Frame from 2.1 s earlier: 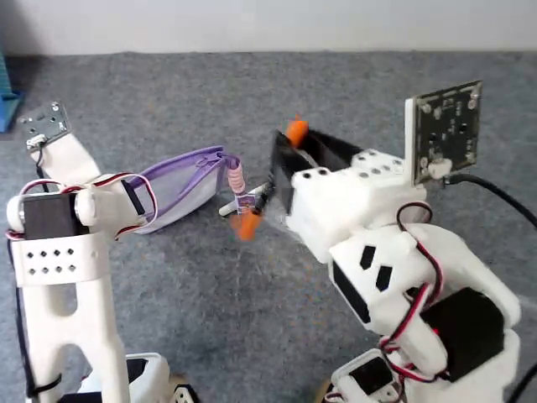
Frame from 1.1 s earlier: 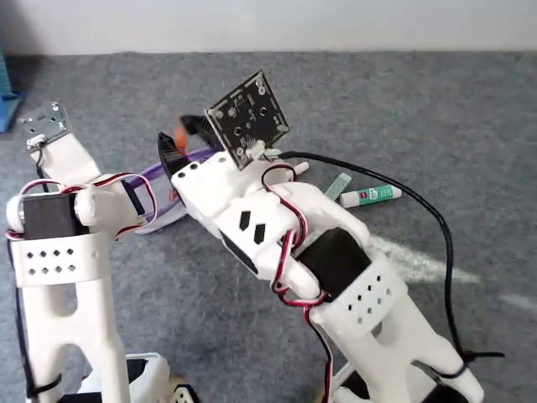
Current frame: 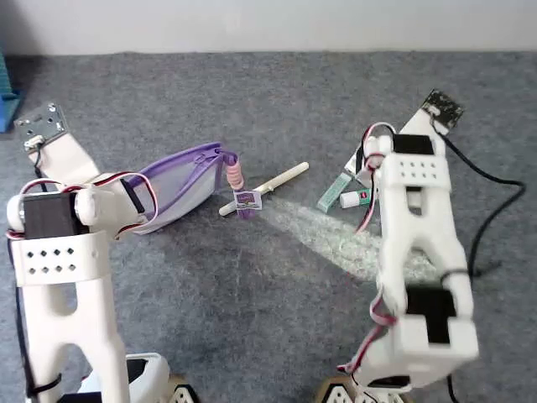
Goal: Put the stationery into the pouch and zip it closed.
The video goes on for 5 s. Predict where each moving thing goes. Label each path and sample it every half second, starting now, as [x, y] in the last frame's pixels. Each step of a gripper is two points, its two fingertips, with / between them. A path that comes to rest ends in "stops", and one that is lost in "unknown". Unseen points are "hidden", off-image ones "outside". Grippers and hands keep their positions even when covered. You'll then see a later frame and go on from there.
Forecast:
green and white glue stick: [370, 196] [370, 196] [373, 195] [369, 156] [306, 165] [249, 173] [193, 149] hidden hidden hidden hidden
right gripper: [362, 168]/[383, 175] [367, 179]/[391, 193] [370, 183]/[386, 198] [368, 144]/[384, 154] [291, 155]/[320, 155] [230, 164]/[261, 152] [177, 149]/[208, 132] [165, 155]/[198, 131] [163, 168]/[199, 135] [301, 144]/[317, 144] [328, 168]/[355, 170]

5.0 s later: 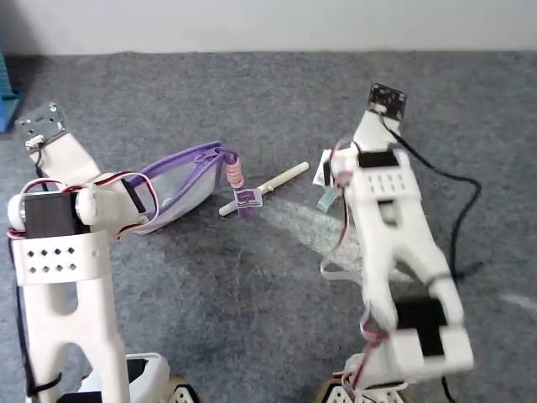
pale green eraser: [334, 192] [334, 192] [343, 193] [353, 200] hidden hidden hidden [271, 178] [156, 164] [162, 177] [171, 198]
right gripper: [328, 168]/[355, 170] [321, 172]/[363, 180] [330, 178]/[363, 186] [336, 185]/[366, 190] [340, 190]/[364, 192] [337, 193]/[357, 191] [304, 186]/[329, 181] [254, 177]/[283, 168] [135, 162]/[162, 144] [143, 178]/[170, 160] [196, 139]/[223, 127]

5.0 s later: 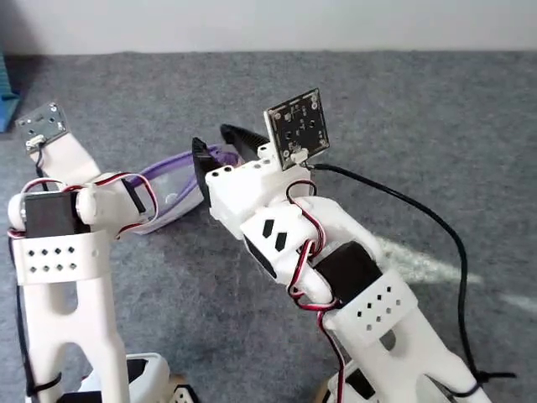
cream white pen: hidden [263, 189] [263, 189] [263, 189] [277, 192] [279, 195] [262, 157] [228, 142] [194, 128] [167, 113] [145, 106]
right gripper: [196, 139]/[223, 127] [253, 137]/[265, 137] [264, 148]/[284, 154] [275, 159]/[303, 170] [289, 160]/[306, 171] [286, 154]/[300, 158] [264, 112]/[279, 114] [220, 104]/[237, 100] [175, 96]/[195, 87] [141, 83]/[161, 71] [116, 73]/[135, 61]

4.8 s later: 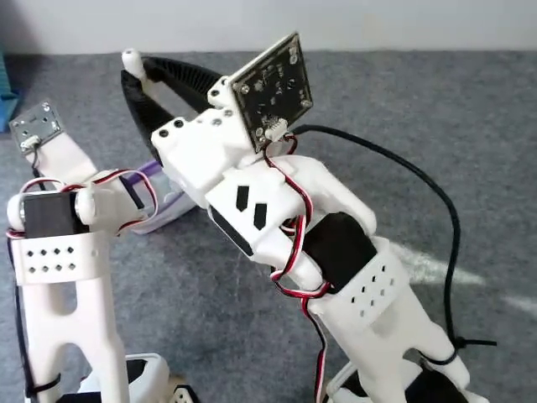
pale green eraser: [171, 198] [171, 198] hidden hidden hidden hidden hidden hidden [199, 196] [198, 201] [198, 203]
cream white pen: [153, 105] [155, 123] [171, 168] [163, 197] [157, 196] [146, 192] [152, 194] [174, 207] [172, 214] [172, 217] [172, 219]
purple-trimmed mesh zipper pouch: [173, 187] [173, 187] [173, 187] [173, 187] [171, 182] [167, 171] [173, 171] [192, 191] [191, 203] [190, 207] [190, 209]
left gripper: [128, 202]/[134, 209] [128, 202]/[134, 209] [128, 202]/[134, 209] [128, 202]/[134, 208] [128, 199]/[134, 205] [125, 191]/[131, 198] [127, 190]/[133, 196] [144, 202]/[150, 209] [143, 206]/[149, 213] [142, 209]/[148, 216] [142, 211]/[148, 217]
right gripper: [123, 72]/[143, 60] [133, 99]/[151, 87] [191, 145]/[205, 139] [215, 161]/[224, 159] [181, 164]/[188, 159] [176, 161]/[183, 157] [224, 154]/[231, 150] [293, 145]/[300, 140] [285, 177]/[295, 172] [274, 210]/[288, 204] [255, 224]/[275, 215]

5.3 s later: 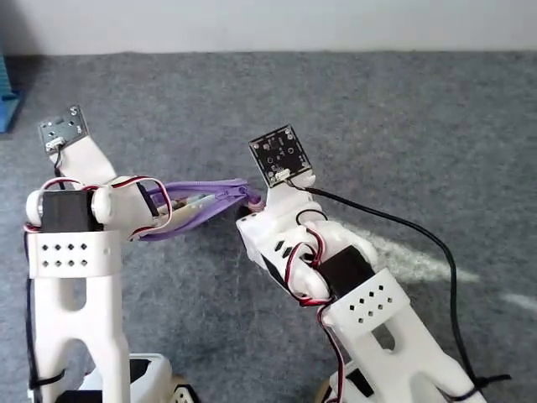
orange and black marker: [176, 205] [176, 206] hidden hidden hidden hidden hidden [267, 227] [260, 228] stops
cream white pen: [172, 219] [172, 220] hidden hidden hidden [225, 213] [260, 235] [264, 232] [257, 226] [252, 227] [251, 220]
purple-trimmed mesh zipper pouch: [190, 209] [190, 210] [197, 209] [206, 207] [216, 205] [229, 206] [265, 227] [270, 230] [264, 230] stops
left gripper: [142, 211]/[148, 217] [142, 211]/[148, 217] [144, 218]/[168, 221] [147, 228]/[195, 226] [150, 238]/[223, 231] [120, 217]/[188, 206] [178, 195]/[237, 196] [211, 242]/[303, 276] [230, 250]/[321, 276] [216, 250]/[301, 269] [185, 236]/[265, 261]
right gripper: [239, 217]/[263, 205] [240, 215]/[261, 204] [239, 195]/[260, 184] [239, 168]/[260, 157] [238, 141]/[259, 131] [254, 161]/[275, 145] [289, 197]/[308, 184] [291, 202]/[307, 190] [283, 204]/[299, 191] [283, 202]/[299, 190] [278, 211]/[293, 198]

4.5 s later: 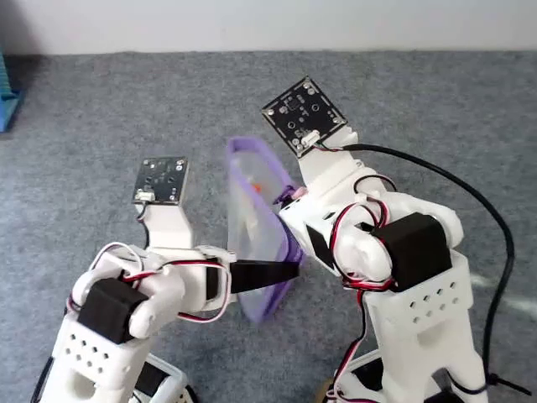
orange and black marker: [258, 227] [258, 229] [257, 230] [253, 228] [239, 210] hidden hidden hidden hidden hidden hidden
cream white pen: [252, 227] [251, 220] [249, 217] [243, 215] [236, 191] [242, 193] [240, 191] [218, 181] [206, 200] [201, 206] [199, 207]
purple-trimmed mesh zipper pouch: [263, 228] [261, 232] [258, 233] [253, 229] [232, 210] [228, 210] [227, 210] [215, 200] [203, 217] [200, 222] [200, 222]
left gripper: [214, 250]/[299, 269] [182, 236]/[263, 260] [218, 250]/[311, 283] [206, 245]/[290, 256] [185, 223]/[225, 238] [190, 223]/[225, 237] [192, 215]/[213, 222] [190, 212]/[206, 216] [172, 239]/[187, 240] [168, 245]/[183, 246] [167, 247]/[182, 248]
right gripper: [283, 202]/[299, 190] [277, 211]/[293, 198] [274, 212]/[290, 198] [274, 208]/[292, 195] [276, 207]/[295, 194] [256, 226]/[274, 209] [256, 224]/[274, 207] [274, 149]/[293, 136] [295, 110]/[308, 102] [281, 156]/[297, 144] [258, 222]/[279, 205]

